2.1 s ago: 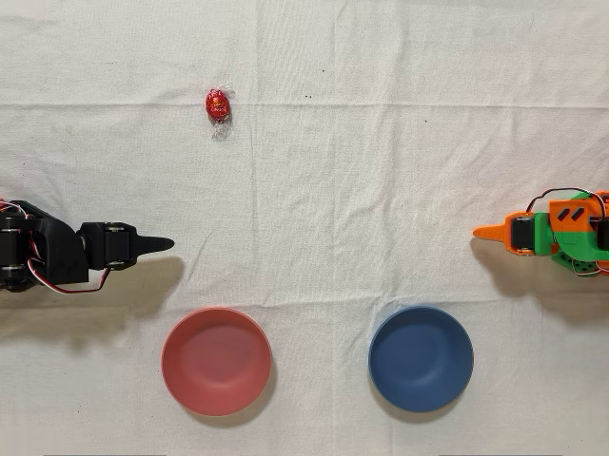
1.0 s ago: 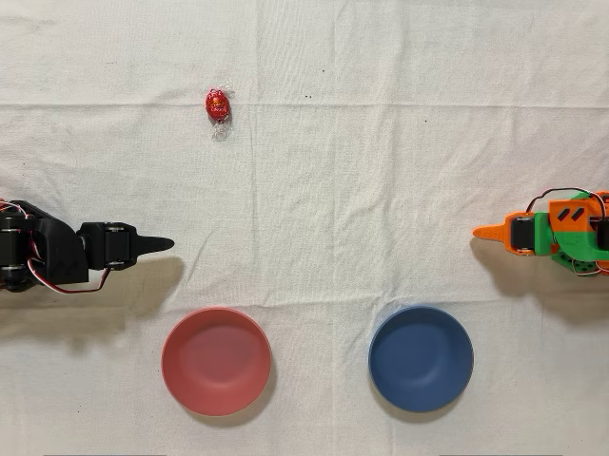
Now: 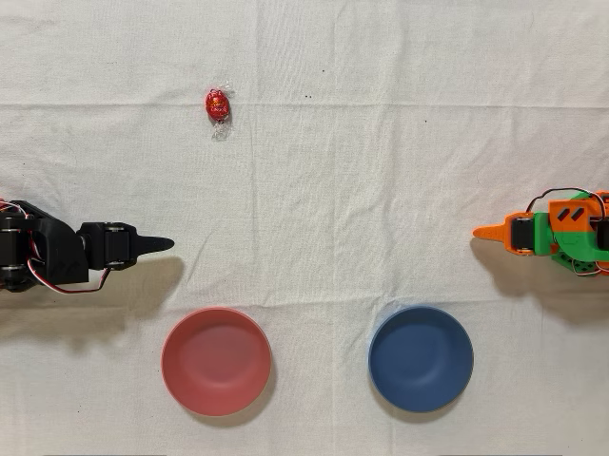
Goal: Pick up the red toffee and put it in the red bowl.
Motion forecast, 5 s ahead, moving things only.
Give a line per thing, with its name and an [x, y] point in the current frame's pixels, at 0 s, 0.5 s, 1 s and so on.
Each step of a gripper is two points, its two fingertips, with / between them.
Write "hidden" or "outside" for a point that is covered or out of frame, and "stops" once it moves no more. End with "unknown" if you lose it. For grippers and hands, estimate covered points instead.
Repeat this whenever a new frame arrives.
gripper: [170, 243]/[170, 243] [170, 243]/[170, 243] [169, 243]/[169, 243] [163, 220]/[163, 220] [153, 111]/[153, 111] [175, 88]/[175, 88] [190, 89]/[190, 89] [204, 107]/[219, 85] [201, 114]/[222, 83] [203, 116]/[223, 83] [208, 114]/[229, 80]

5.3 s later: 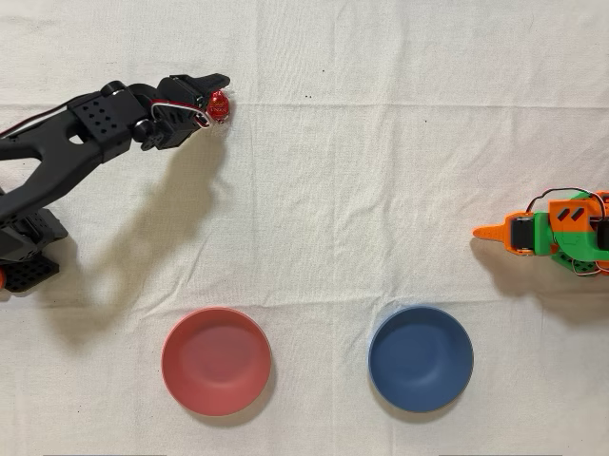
red wrapped toffee: [218, 105] [219, 105] [219, 106] [219, 107] [217, 110] [214, 114] [212, 124] [218, 157] [220, 210] [214, 270] [211, 316]
gripper: [209, 114]/[231, 81] [213, 112]/[234, 79] [215, 112]/[236, 80] [217, 112]/[230, 92] [213, 116]/[221, 103] [213, 116]/[220, 104] [211, 126]/[218, 115] [223, 158]/[231, 147] [222, 207]/[232, 199] [215, 267]/[225, 261] [217, 334]/[228, 331]

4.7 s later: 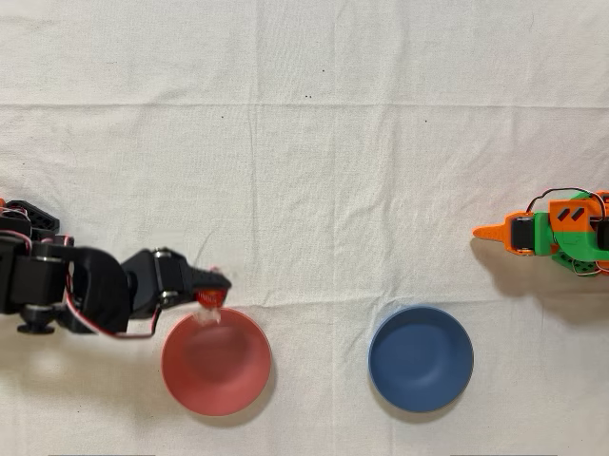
red wrapped toffee: [212, 294] [211, 330] [210, 367] [214, 378] [217, 372] [218, 359] [219, 354] stops
gripper: [215, 292]/[225, 287] [217, 361]/[228, 360] [211, 378]/[222, 377] [219, 375]/[230, 375] [217, 387]/[229, 387] [210, 395]/[242, 397] [208, 377]/[238, 382] [199, 286]/[202, 286] [183, 256]/[183, 256] [173, 252]/[173, 252] [175, 249]/[175, 249]

